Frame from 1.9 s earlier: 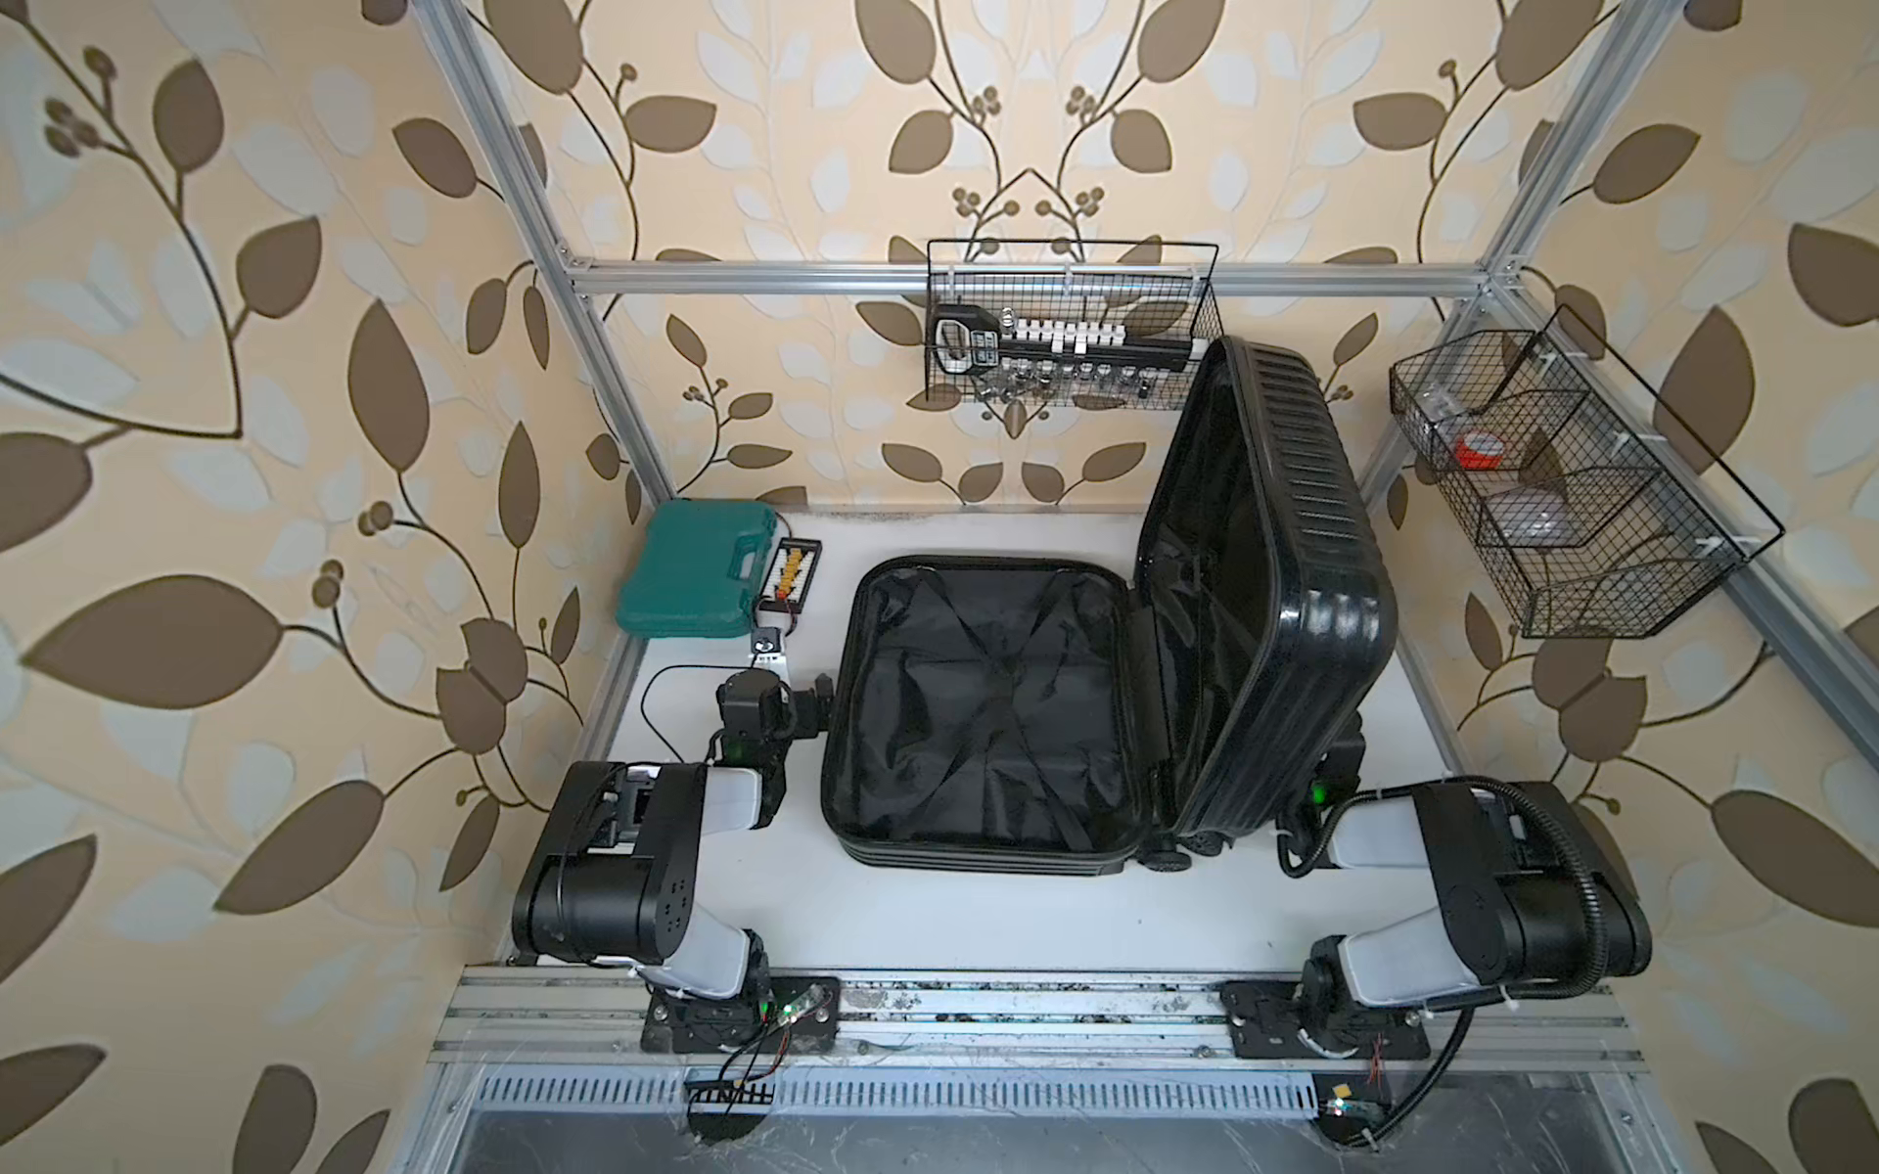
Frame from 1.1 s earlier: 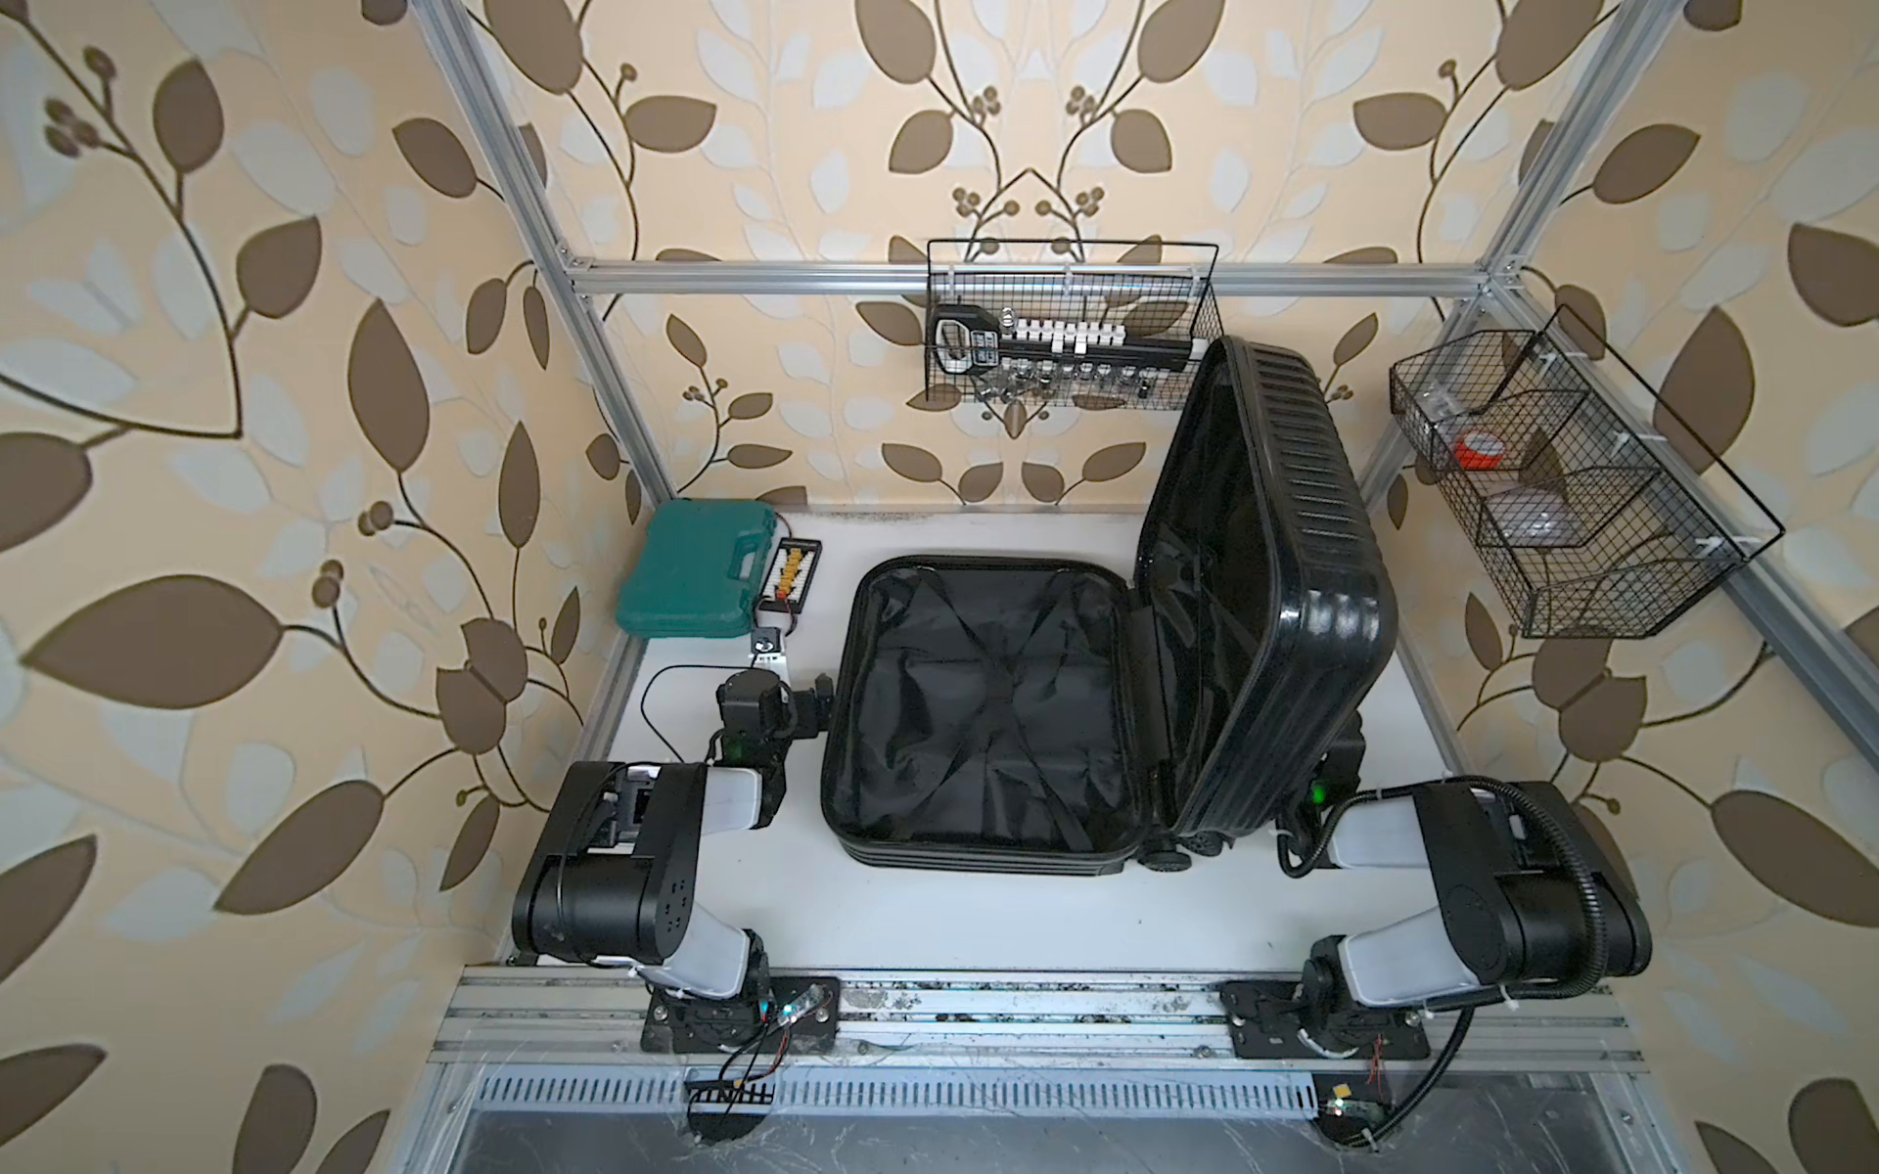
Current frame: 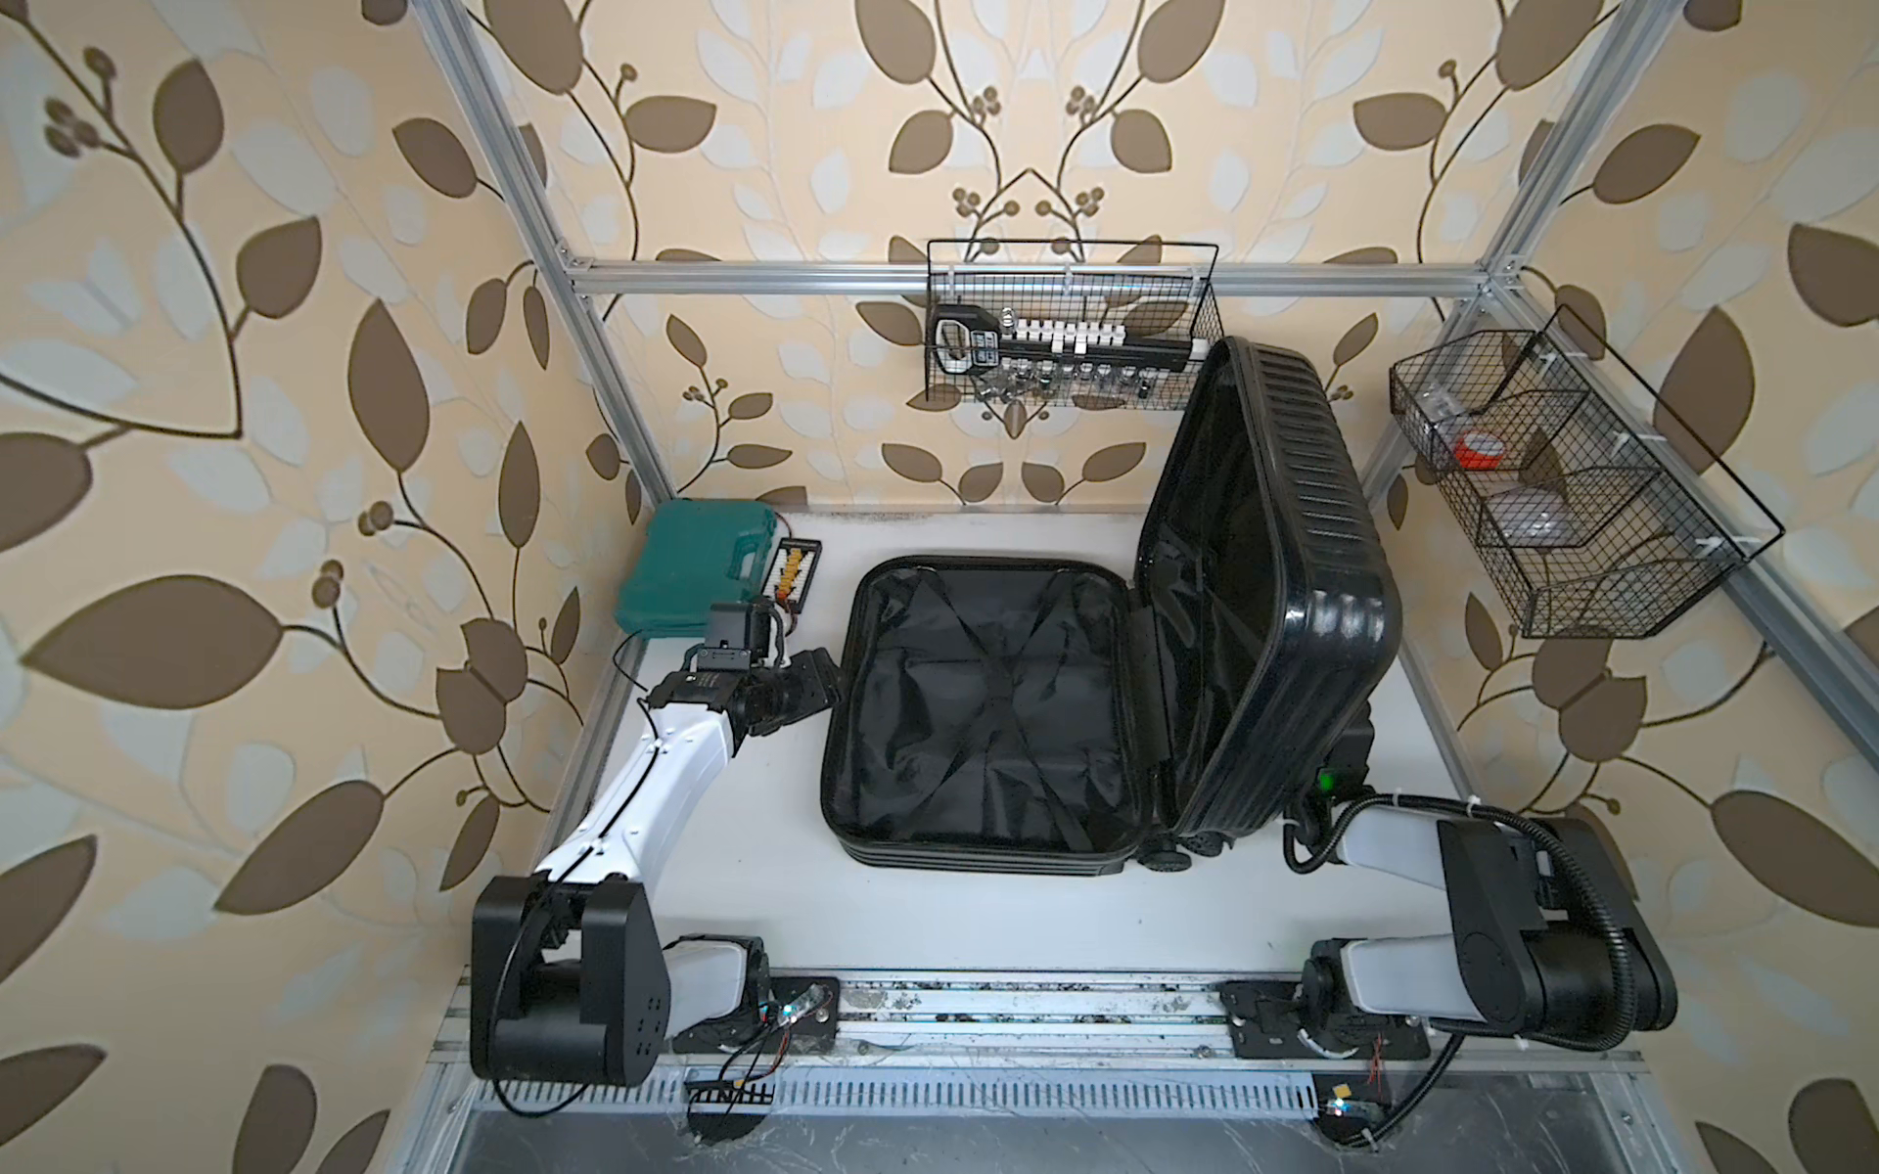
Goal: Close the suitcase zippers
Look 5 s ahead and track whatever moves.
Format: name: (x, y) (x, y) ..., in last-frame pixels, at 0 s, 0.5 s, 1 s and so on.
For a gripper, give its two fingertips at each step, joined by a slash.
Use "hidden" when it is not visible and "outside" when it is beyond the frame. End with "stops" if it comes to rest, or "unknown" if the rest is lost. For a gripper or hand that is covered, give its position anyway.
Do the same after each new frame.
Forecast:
black hard-shell suitcase: (1119, 646) (1119, 646) (1088, 650) (1008, 668) (954, 667) (945, 666) (935, 658) (926, 654) (935, 671) (953, 697) (938, 699)
robot's left gripper: (797, 698)/(841, 679) (838, 688)/(843, 685) (795, 672)/(798, 671) (718, 599)/(721, 599) (680, 558)/(683, 558) (691, 545)/(695, 545) (710, 529)/(714, 529) (802, 484)/(803, 484) (954, 505)/(957, 506) (1040, 545)/(1102, 571) (1071, 638)/(1123, 659)
robot's right gripper: (1249, 653)/(1323, 668) (1255, 653)/(1330, 671) (1284, 625)/(1361, 649) (1328, 578)/(1411, 610) (1296, 539)/(1374, 554) (1237, 607)/(1276, 611) (1241, 645)/(1246, 646) (1191, 684)/(1194, 685) (1109, 697)/(1112, 698) (1125, 695)/(1149, 706) (1121, 765)/(1146, 770)

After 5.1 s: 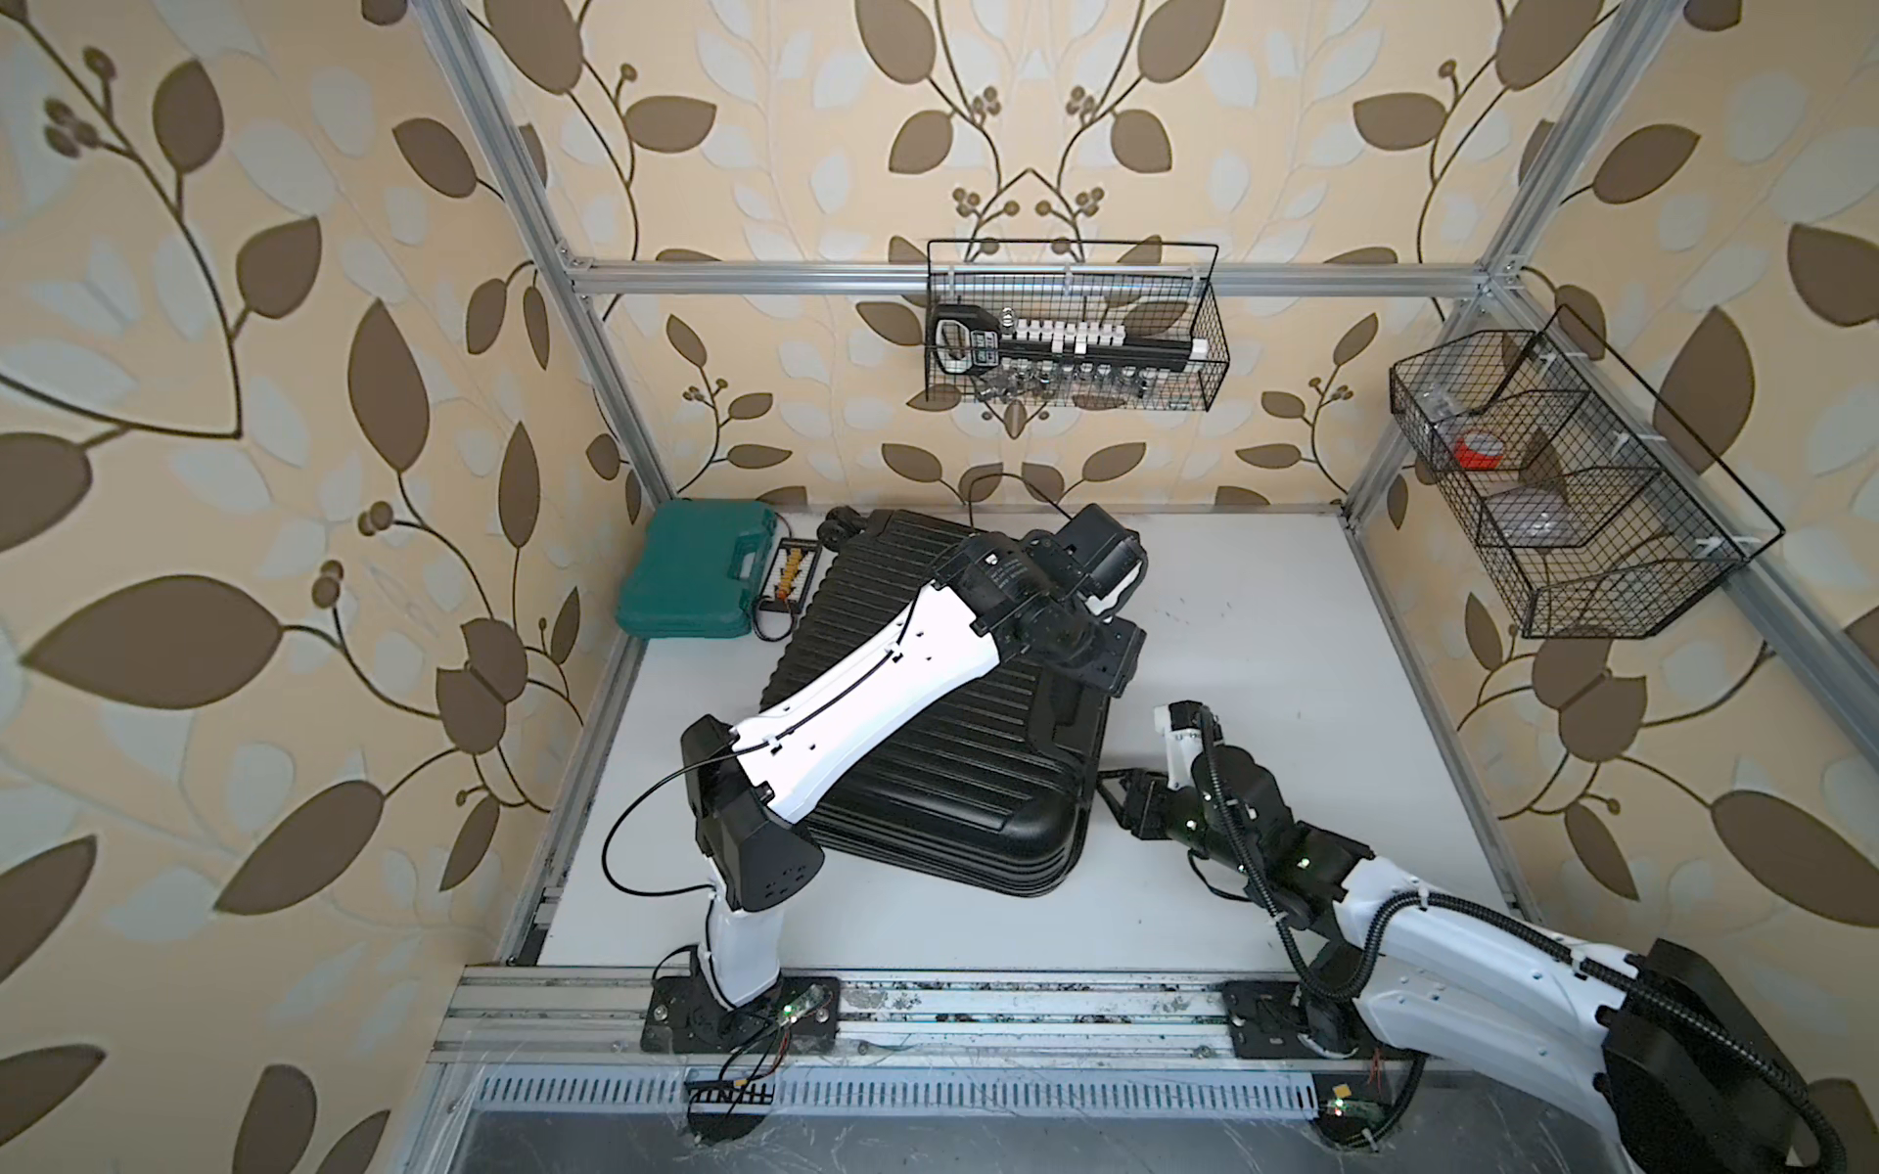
black hard-shell suitcase: (934, 699) (923, 696) (922, 696) (952, 691) (1000, 682) (1059, 674) (1063, 661) (1029, 648) (1001, 637) stops
robot's left gripper: (1080, 652)/(1130, 671) (1055, 671)/(1100, 689) (1066, 703)/(1090, 716) (1087, 726)/(1105, 742) (1098, 744)/(1110, 765) (1079, 774)/(1077, 796) (1105, 705)/(1099, 755) (974, 584)/(1051, 610) (844, 691)/(908, 640) (868, 711)/(915, 663) (887, 695)/(910, 677)
robot's right gripper: (1096, 778)/(1121, 780) (1098, 780)/(1126, 781) (1182, 739)/(1214, 747) (1252, 698)/(1289, 711) (1279, 699)/(1316, 714) (1270, 701)/(1308, 716) (1238, 712)/(1273, 725) (1170, 721)/(1203, 721) (1114, 723)/(1149, 715) (1128, 700)/(1166, 690) (1153, 666)/(1197, 656)

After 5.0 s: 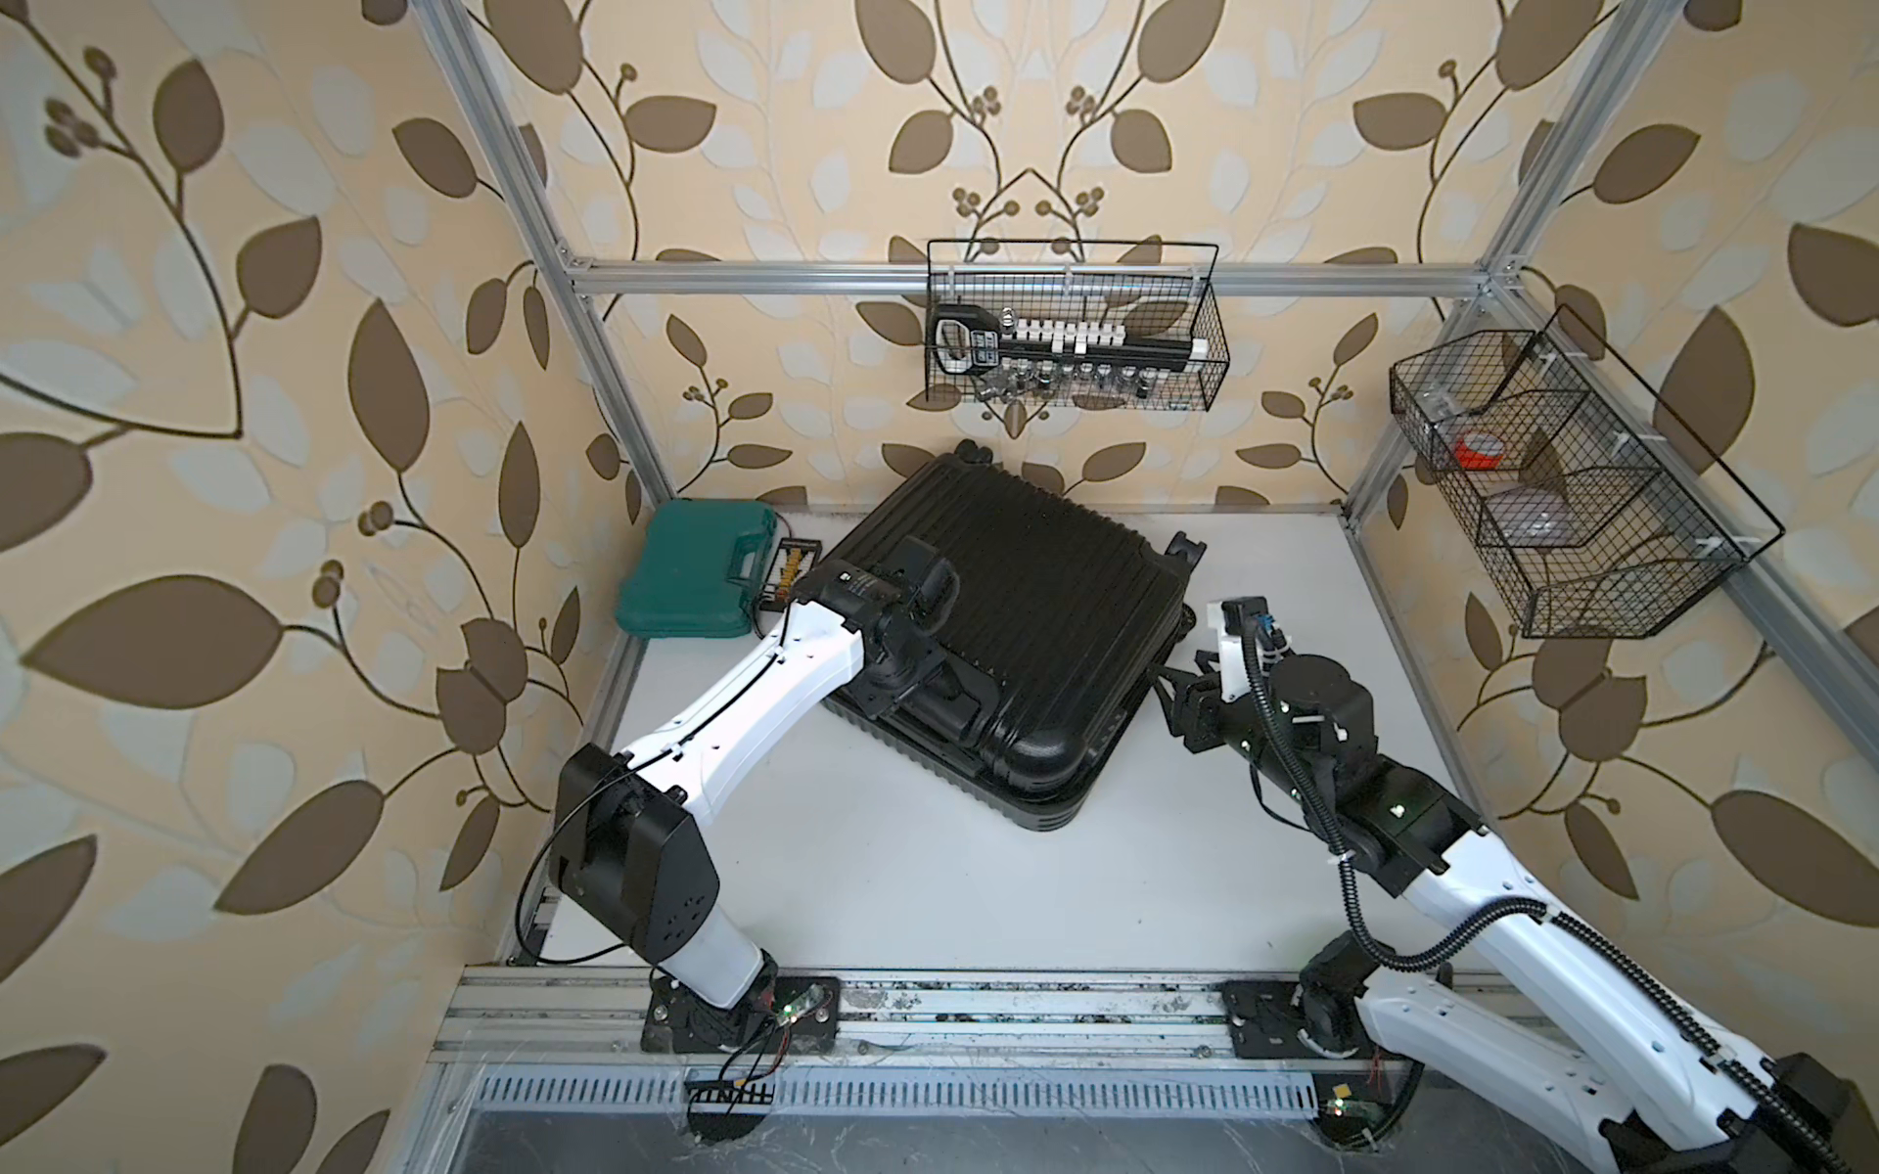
robot's left gripper: (888, 697)/(912, 677) (872, 625)/(895, 617) (885, 552)/(906, 553) (870, 544)/(889, 547) (851, 544)/(870, 546) (846, 544)/(864, 546) (843, 546)/(862, 547) (843, 546)/(862, 548) (842, 545)/(860, 546) (839, 545)/(857, 546) (856, 549)/(923, 569)
robot's right gripper: (1151, 668)/(1194, 658) (1196, 662)/(1242, 656) (1241, 651)/(1288, 652) (1209, 717)/(1247, 720) (1175, 757)/(1196, 751) (1128, 774)/(1144, 763) (1120, 775)/(1136, 763) (1105, 767)/(1121, 755) (1097, 758)/(1109, 748) stops

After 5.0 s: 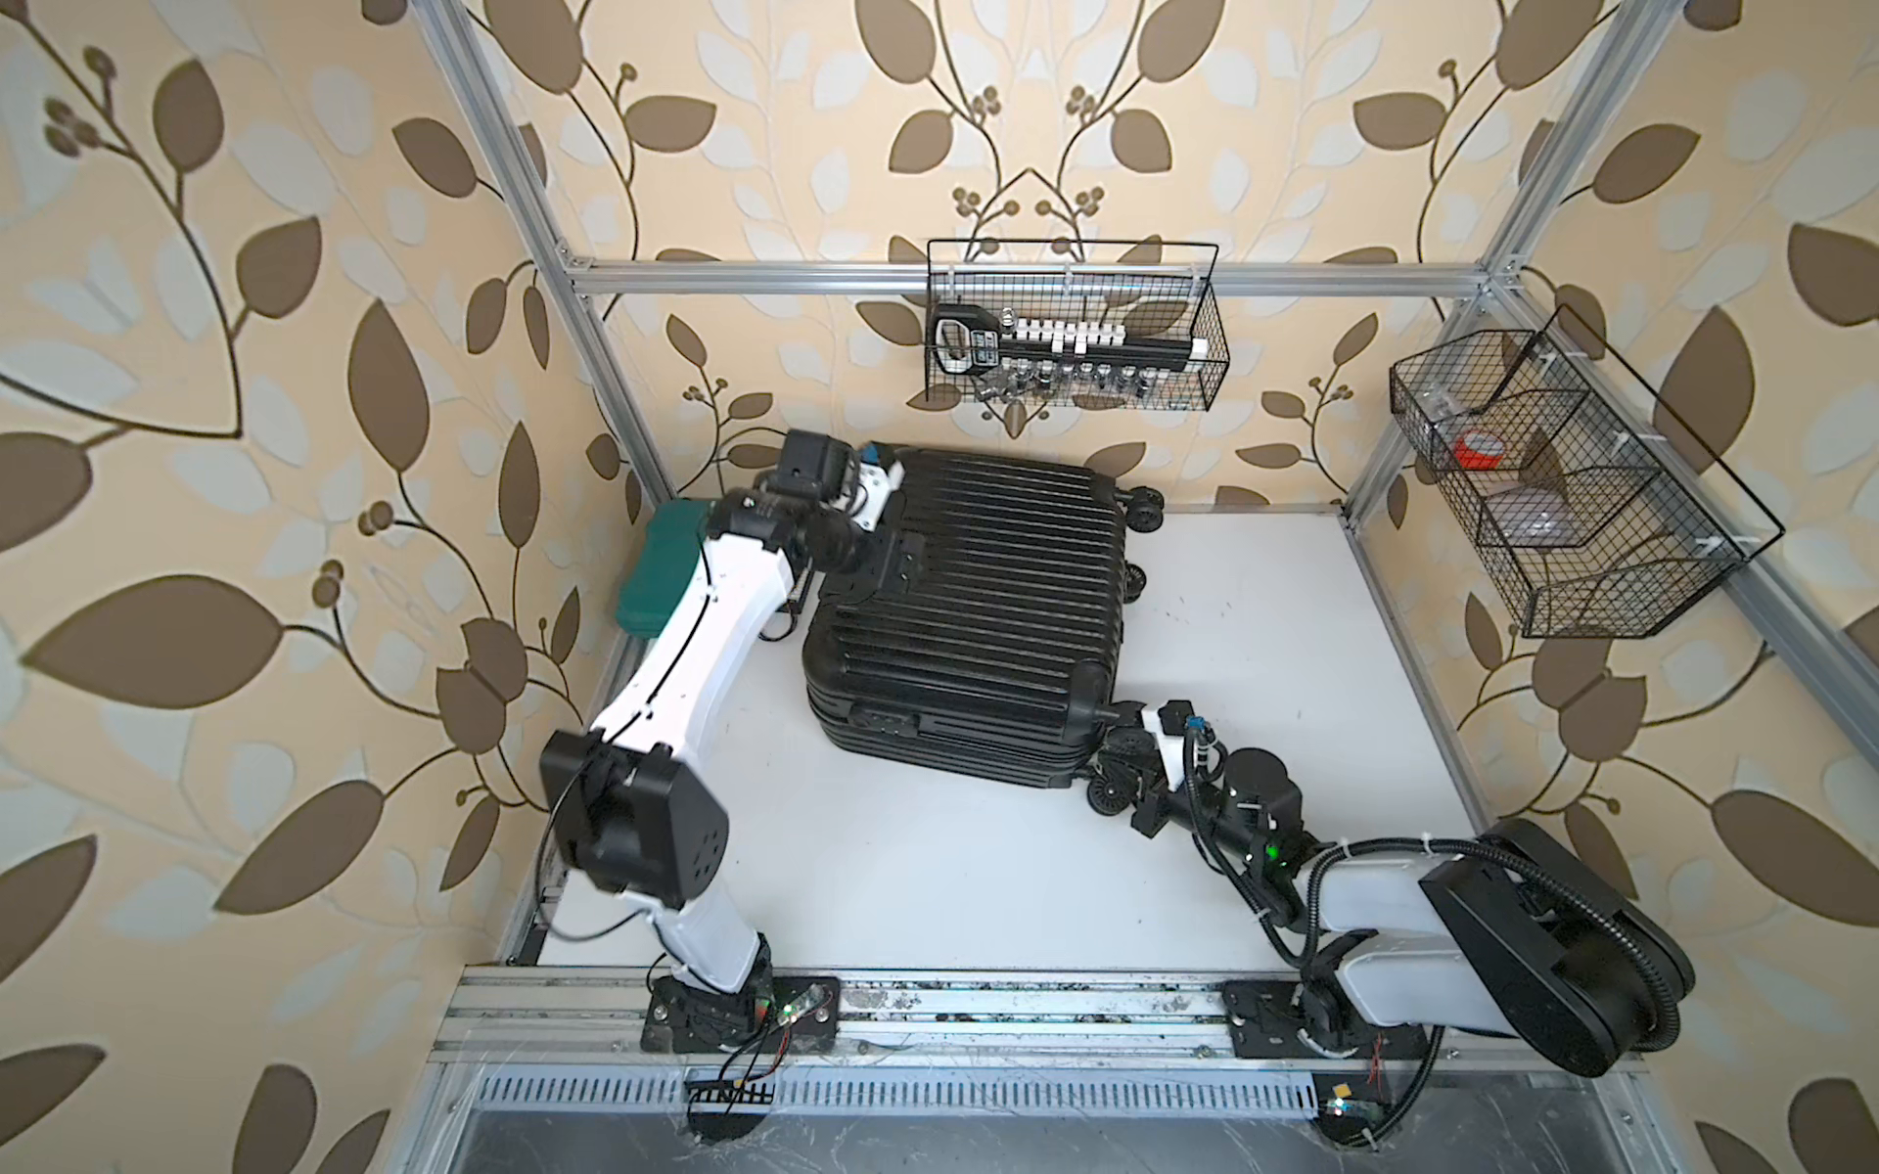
black hard-shell suitcase: (972, 622) (978, 612) (983, 602) (981, 575) stops
robot's left gripper: (857, 550)/(924, 569) (1015, 650)/(1028, 734) (1057, 624)/(1078, 700) (1047, 592)/(1082, 658) (906, 538)/(976, 561) (839, 575)/(908, 571) (841, 581)/(909, 576) (836, 586)/(904, 581) (804, 584)/(871, 569) (825, 553)/(860, 545) (833, 558)/(852, 551)
robot's right gripper: (1100, 757)/(1101, 756) (1103, 761)/(1104, 760) (1104, 764)/(1105, 764) (1118, 757)/(1122, 755) (1136, 738)/(1154, 731) (1113, 710)/(1132, 700) (1112, 694)/(1124, 688) (1114, 687)/(1121, 684) (1114, 685)/(1115, 685) (1111, 689)/(1113, 688) (1098, 706)/(1100, 705)

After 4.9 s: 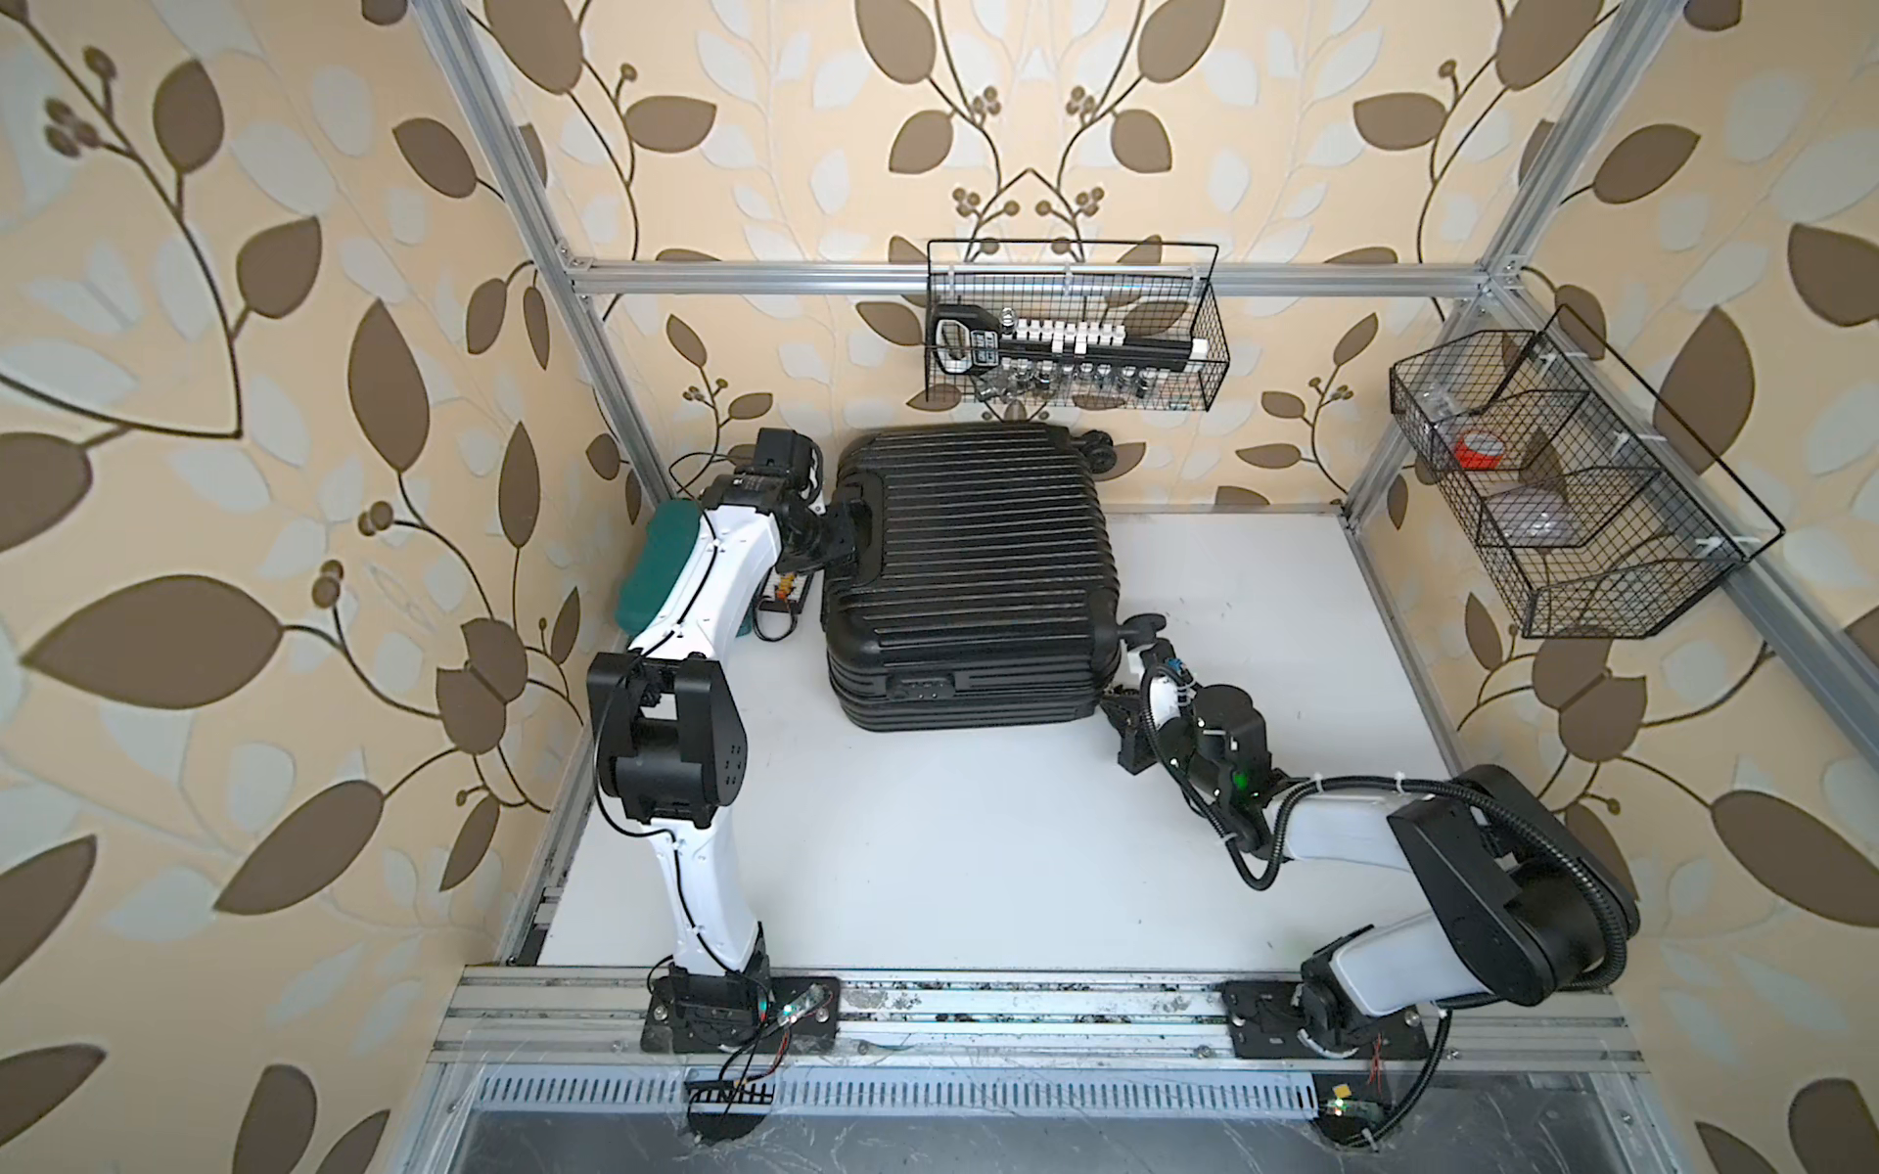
black hard-shell suitcase: (972, 578) (981, 590) (994, 606) (1004, 610) (1021, 608) (1025, 608) (1025, 608) (1025, 608) (1025, 616) stops
robot's left gripper: (834, 557)/(854, 550) (838, 581)/(857, 571) (859, 628)/(877, 614) (882, 646)/(899, 630) (885, 633)/(942, 603) (914, 560)/(958, 585) (911, 564)/(928, 577) (911, 595)/(930, 610) (938, 636)/(954, 653) (954, 658)/(971, 674) (953, 657)/(971, 674)
robot's right gripper: (1101, 701)/(1103, 700) (1077, 726)/(1078, 725) (1030, 765)/(1031, 764) (1009, 789)/(1010, 788) (1032, 784)/(1033, 783) (1069, 773)/(1070, 772) (1078, 770)/(1079, 769) (1093, 744)/(1094, 743) (1133, 721)/(1134, 721) (1106, 781)/(1125, 770) (1089, 793)/(1105, 779)

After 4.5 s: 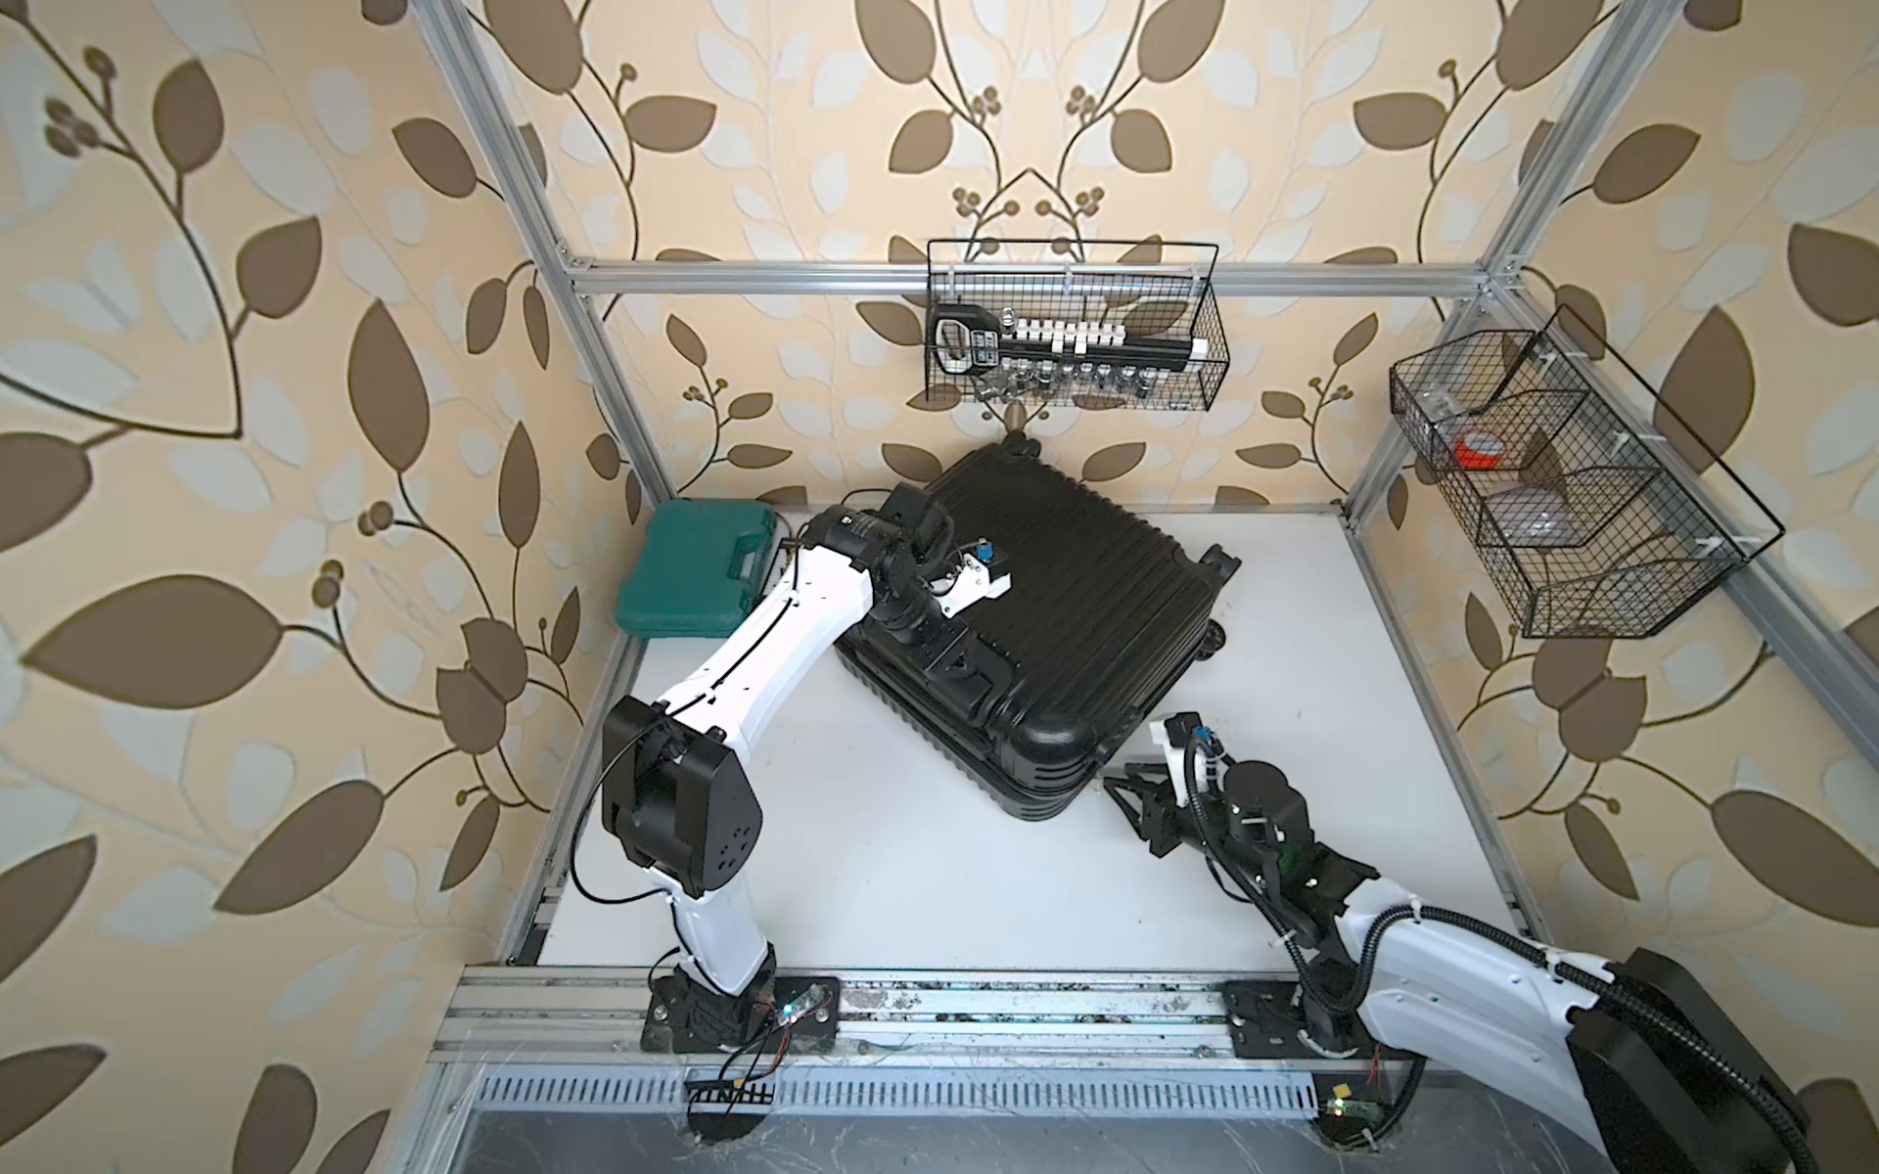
robot's left gripper: (954, 658)/(971, 674) (953, 657)/(971, 674) (953, 657)/(971, 674) (949, 651)/(972, 673) (936, 663)/(944, 711) (943, 653)/(940, 701) (960, 669)/(952, 699) (970, 672)/(962, 700) (981, 674)/(974, 702) (1011, 684)/(1007, 711) (1042, 695)/(1044, 722)
robot's right gripper: (1106, 781)/(1125, 770) (1089, 793)/(1105, 779) (1085, 789)/(1093, 782) (1086, 780)/(1087, 779) (1104, 771)/(1105, 770) (1106, 770)/(1107, 769) (1116, 773)/(1118, 772) (1116, 789)/(1118, 788) (1098, 811)/(1099, 810) (1087, 814)/(1088, 813) (1078, 803)/(1080, 802)

